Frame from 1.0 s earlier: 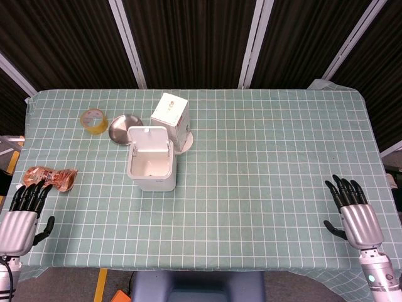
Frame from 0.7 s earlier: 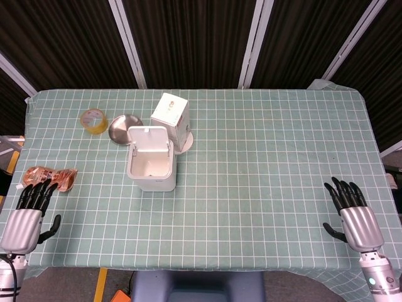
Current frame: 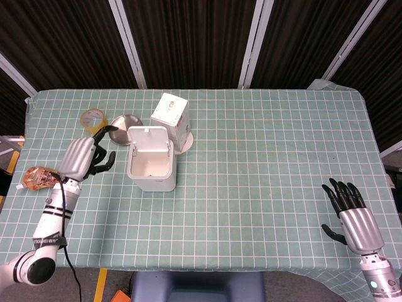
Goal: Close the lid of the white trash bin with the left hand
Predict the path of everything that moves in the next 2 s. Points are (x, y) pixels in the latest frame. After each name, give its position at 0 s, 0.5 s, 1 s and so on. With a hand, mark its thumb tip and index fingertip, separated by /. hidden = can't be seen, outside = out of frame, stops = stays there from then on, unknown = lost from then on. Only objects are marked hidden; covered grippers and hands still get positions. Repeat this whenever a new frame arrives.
white trash bin lid: (149, 139) (149, 139) (151, 144) (151, 155) (151, 157)
left hand: (114, 152)/(117, 128) (141, 142)/(146, 120) (144, 157)/(151, 137) (139, 179)/(149, 159) (133, 183)/(144, 153)
right hand: (323, 225)/(323, 186) (331, 220)/(334, 180) (331, 220)/(334, 180) (327, 224)/(328, 184) (324, 227)/(324, 186)

